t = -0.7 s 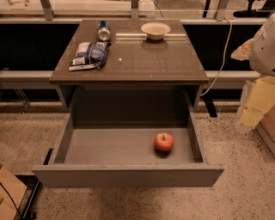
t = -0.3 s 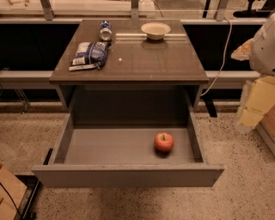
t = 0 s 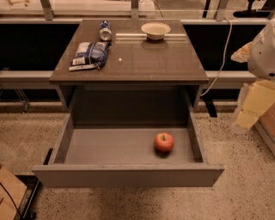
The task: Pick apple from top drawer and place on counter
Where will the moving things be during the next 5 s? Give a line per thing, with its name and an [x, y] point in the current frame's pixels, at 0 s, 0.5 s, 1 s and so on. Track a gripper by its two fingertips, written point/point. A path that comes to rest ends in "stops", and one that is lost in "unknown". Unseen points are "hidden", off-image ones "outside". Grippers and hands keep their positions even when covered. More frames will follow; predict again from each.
red apple: [164, 142] [164, 142] [164, 142] [164, 142] [164, 142] [164, 142] [164, 142] [164, 142] [163, 143] [163, 143] [171, 127]
robot gripper: [238, 130]/[232, 58] [224, 134]/[224, 71] [210, 138]/[215, 79] [195, 141]/[205, 85] [182, 145]/[194, 93] [170, 149]/[182, 103] [158, 154]/[169, 112] [157, 158]/[167, 121] [156, 157]/[163, 129] [155, 153]/[160, 135] [163, 138]/[168, 118]

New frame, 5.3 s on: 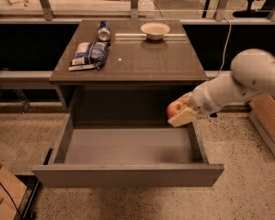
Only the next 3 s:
red apple: [177, 112] [186, 87] [186, 65] [183, 47] [175, 40] [167, 48] [159, 56]
robot gripper: [171, 123]/[175, 103] [180, 100]/[183, 78] [179, 76]/[183, 56] [175, 56]/[179, 38] [166, 47]/[171, 31] [158, 54]/[164, 39] [151, 63]/[157, 48]

